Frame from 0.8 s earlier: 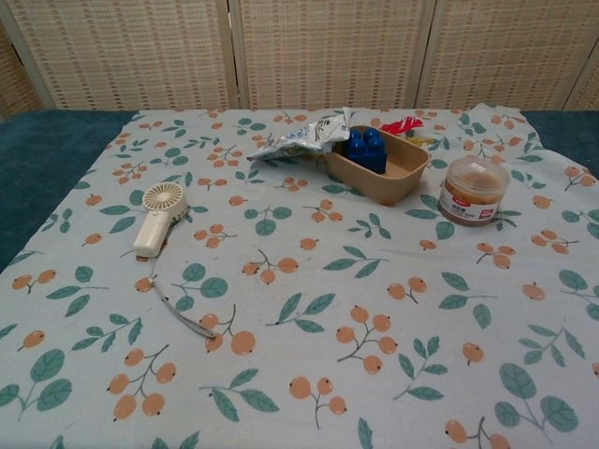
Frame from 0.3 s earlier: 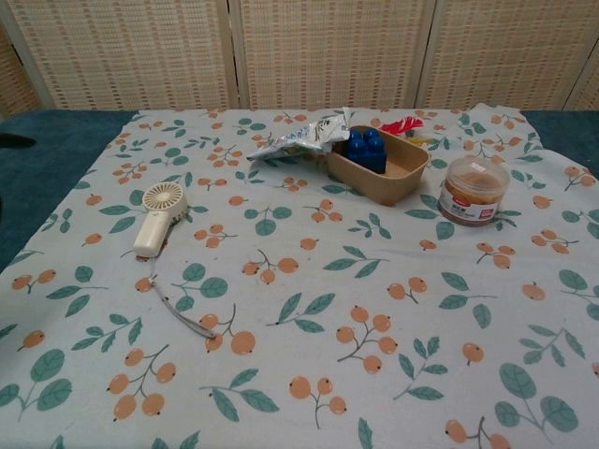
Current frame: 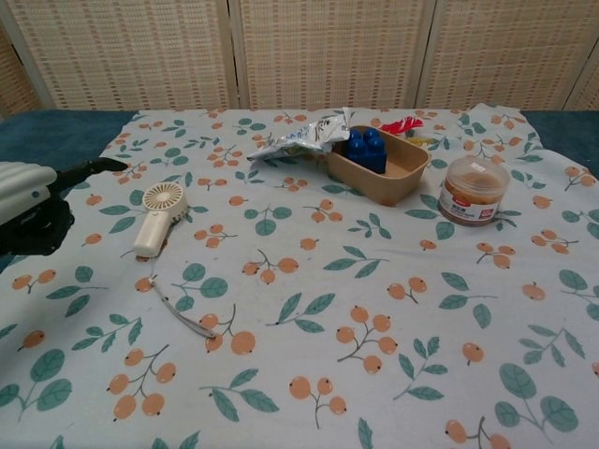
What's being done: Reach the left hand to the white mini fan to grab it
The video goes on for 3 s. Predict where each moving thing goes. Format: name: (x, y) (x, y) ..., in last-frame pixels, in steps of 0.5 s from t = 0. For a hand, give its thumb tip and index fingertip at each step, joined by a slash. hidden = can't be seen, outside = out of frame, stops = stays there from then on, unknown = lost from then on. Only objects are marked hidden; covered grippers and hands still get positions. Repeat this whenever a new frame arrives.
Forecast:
left robot hand: (66, 204)/(127, 166) (109, 225)/(163, 195) (111, 236)/(163, 208) (108, 235)/(158, 209) (105, 242)/(157, 212) (105, 244)/(157, 213) (48, 161)/(110, 128)

